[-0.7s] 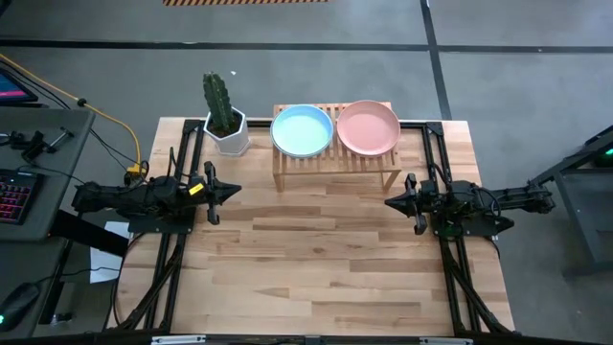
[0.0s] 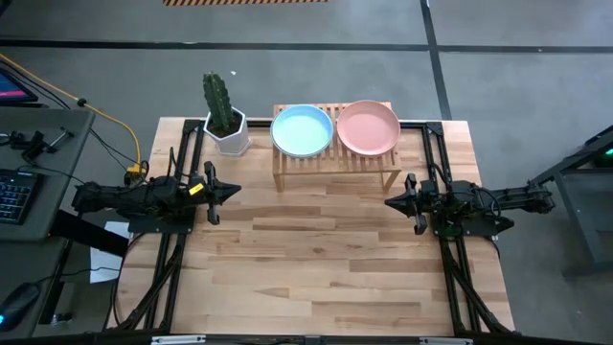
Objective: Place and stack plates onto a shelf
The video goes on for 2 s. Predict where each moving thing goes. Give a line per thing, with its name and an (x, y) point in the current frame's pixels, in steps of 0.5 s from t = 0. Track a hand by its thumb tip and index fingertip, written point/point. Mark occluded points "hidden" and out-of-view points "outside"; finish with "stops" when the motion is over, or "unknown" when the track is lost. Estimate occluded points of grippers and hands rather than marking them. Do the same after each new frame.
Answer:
human hand: outside (0, 303)/(18, 285) (0, 306)/(14, 289) (0, 307)/(8, 288) (0, 308)/(6, 291)

